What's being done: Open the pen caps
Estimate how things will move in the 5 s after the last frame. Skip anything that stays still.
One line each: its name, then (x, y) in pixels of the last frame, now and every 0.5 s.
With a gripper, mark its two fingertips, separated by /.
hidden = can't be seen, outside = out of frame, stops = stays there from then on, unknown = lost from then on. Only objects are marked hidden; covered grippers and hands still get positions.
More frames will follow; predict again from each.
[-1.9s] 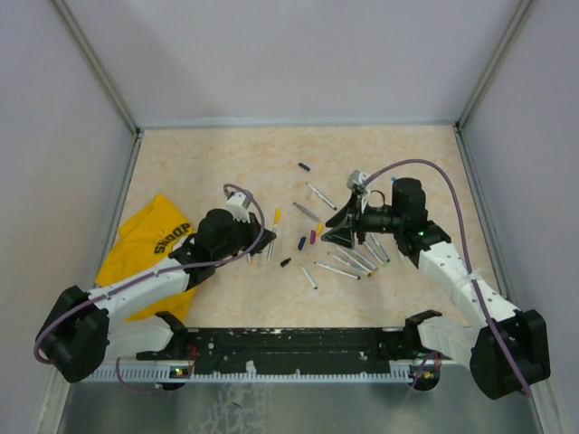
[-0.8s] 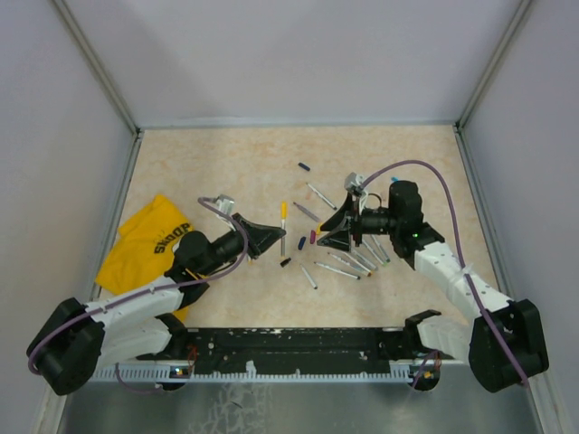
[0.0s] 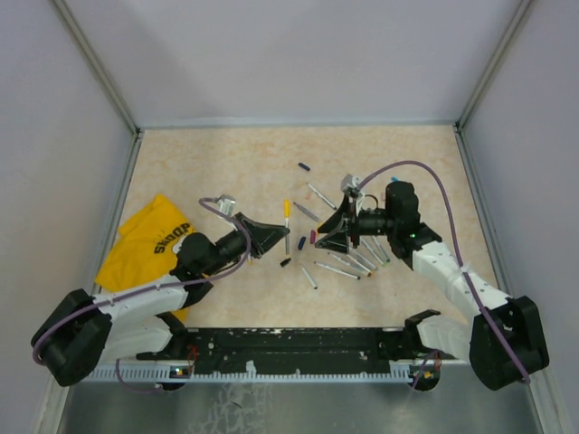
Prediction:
white pen with yellow cap: (288, 233) (293, 228) (305, 226) (310, 226) (313, 229) (315, 235) (316, 238) (316, 239) stops
yellow pen cap: (287, 208) (292, 202) (303, 199) (308, 200) (308, 204) (307, 213) (307, 215) (307, 217) stops
robot's left gripper: (288, 228)/(288, 228) (292, 224)/(292, 224) (305, 220)/(305, 220) (312, 219)/(312, 219) (284, 211)/(296, 228) (272, 218)/(285, 238) (274, 220)/(282, 242) (275, 222)/(282, 245) stops
robot's right gripper: (314, 243)/(316, 231) (312, 246)/(314, 234) (305, 246)/(308, 235) (305, 236)/(305, 235) (310, 236)/(310, 234) (312, 247)/(312, 246) (312, 249)/(312, 248) (312, 251)/(312, 250) stops

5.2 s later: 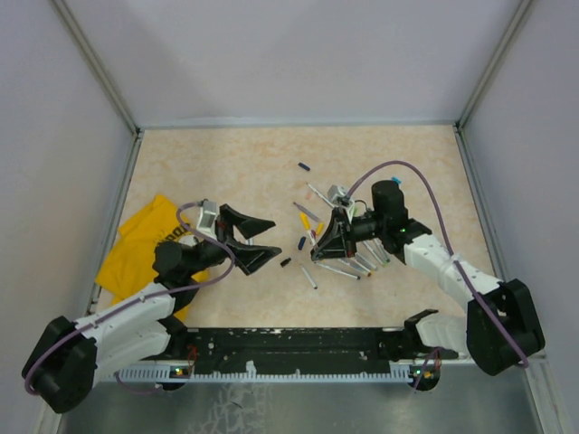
white pen with yellow cap: (315, 243) (314, 246) (312, 248) (312, 249) (309, 250) (309, 250) (304, 244) (298, 224) (295, 218) stops
yellow pen cap: (305, 221) (303, 223) (301, 225) (300, 226) (299, 229) (299, 230) (262, 197) (242, 195) (242, 211) (242, 218) (242, 218)
robot's left gripper: (274, 223)/(280, 247) (282, 227)/(287, 248) (297, 221)/(297, 238) (306, 224)/(305, 229) (304, 230)/(304, 230) (305, 230)/(305, 230) (246, 177)/(246, 177) (246, 200)/(246, 200) (240, 210)/(240, 210) stops
robot's right gripper: (310, 255)/(310, 254) (309, 258)/(309, 257) (309, 260)/(308, 259) (308, 261)/(308, 260) (308, 260)/(306, 249) (301, 254)/(301, 253) (298, 261)/(298, 260) (287, 218)/(288, 216) (293, 218)/(294, 217) (290, 221)/(291, 219) (289, 223)/(293, 217)

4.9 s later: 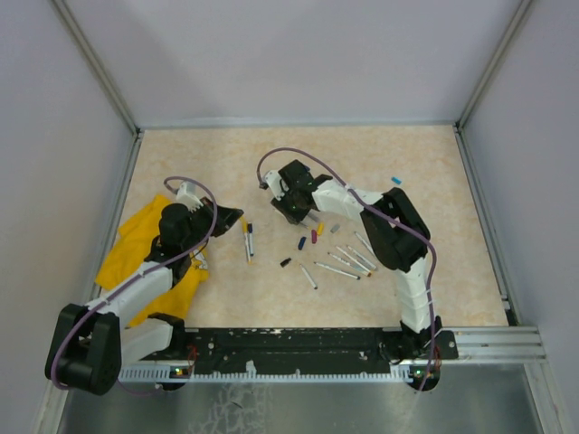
yellow pen cap: (242, 218) (243, 221) (253, 210) (262, 200) (269, 192) stops
robot's left gripper: (241, 211)/(241, 211) (244, 215)/(244, 215) (256, 209)/(256, 209) (267, 200)/(267, 200) (271, 188)/(271, 188) (263, 194)/(267, 193) (259, 196)/(263, 194) (248, 214)/(267, 213) (241, 230)/(261, 230) (241, 240)/(267, 242) (237, 244)/(263, 246)
robot's right gripper: (289, 222)/(293, 217) (286, 218)/(293, 208) (302, 216)/(309, 204) (321, 235)/(328, 222) stops

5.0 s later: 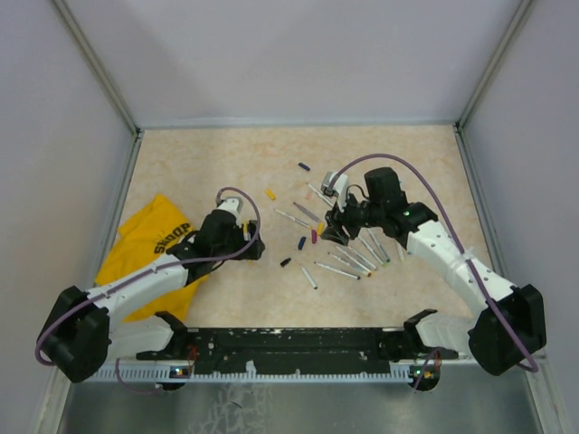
white pen with blue cap: (251, 241) hidden hidden (251, 241) (251, 241) (249, 240) (255, 238) (268, 240) (278, 240) (287, 241) (298, 239)
blue pen cap: (250, 228) hidden hidden hidden hidden hidden hidden (270, 222) (277, 222) (285, 222) (296, 220)
robot's left gripper: (237, 244)/(263, 246) (239, 246)/(261, 248) (245, 248)/(256, 249) (249, 240)/(255, 241) (249, 240)/(254, 241) (253, 241)/(253, 241) (261, 237)/(261, 237) (269, 237)/(269, 237) (279, 238)/(279, 238) (288, 238)/(288, 238) (302, 236)/(302, 236)
robot's right gripper: (321, 235)/(328, 221) (321, 235)/(327, 222) (321, 236)/(327, 222) (321, 236)/(327, 222) (321, 236)/(327, 222) (320, 237)/(326, 223) (315, 244)/(320, 230) (309, 256)/(311, 243) (306, 252)/(308, 237) stops

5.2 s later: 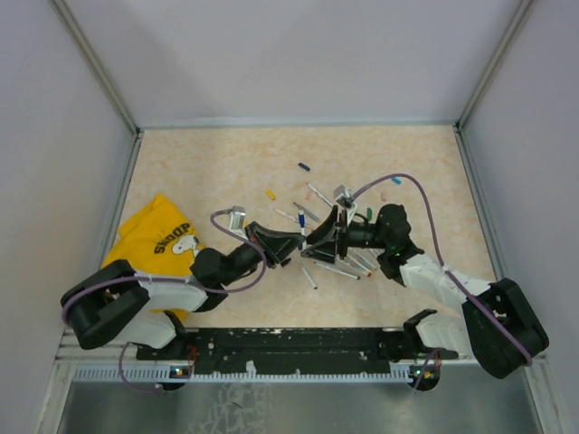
white pen with blue cap: (303, 238) (306, 238) (305, 240) (307, 246) (307, 247) (307, 247) (308, 248) (308, 247) (308, 246) (309, 247) (315, 251)
blue pen cap: (301, 219) (303, 220) (299, 222) (299, 228) (299, 229) (299, 230) (299, 230) (300, 230) (300, 229) (281, 218) (255, 206)
robot's left gripper: (304, 235)/(304, 235) (304, 235)/(306, 240) (272, 227)/(283, 248) (270, 226)/(287, 245) (274, 225)/(290, 243) (281, 226)/(294, 242) (296, 223)/(302, 232) (305, 226)/(305, 226) (305, 227)/(305, 227) (255, 167)/(255, 167) (255, 204)/(255, 204)
robot's right gripper: (300, 252)/(302, 241) (299, 250)/(299, 249) (301, 249)/(301, 248) (304, 257)/(304, 256) (305, 258)/(304, 257) (304, 259)/(304, 258) (304, 259)/(304, 258) (305, 260)/(305, 255) (302, 249)/(302, 248) (300, 253)/(300, 252) (307, 251)/(307, 250)

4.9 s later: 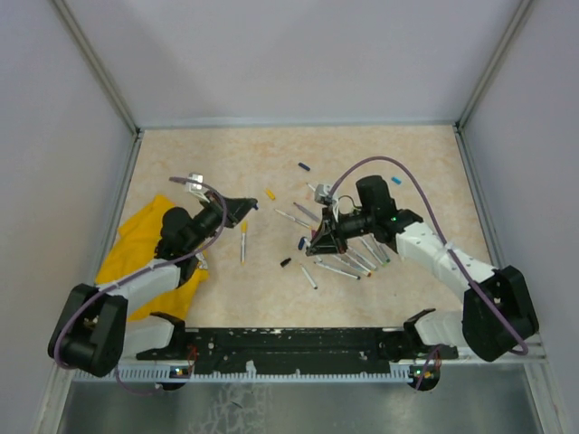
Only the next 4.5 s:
blue pen cap: (255, 205) (257, 213) (255, 216) (255, 217) (255, 216) (255, 216) (257, 208) (255, 209) (258, 208) (261, 206)
robot's left gripper: (254, 199)/(254, 199) (257, 208)/(257, 208) (255, 212)/(255, 212) (255, 213)/(255, 213) (255, 212)/(255, 212) (256, 212)/(256, 212) (259, 202)/(259, 202) (253, 205)/(256, 204) (246, 196)/(254, 193) (239, 193)/(253, 189)

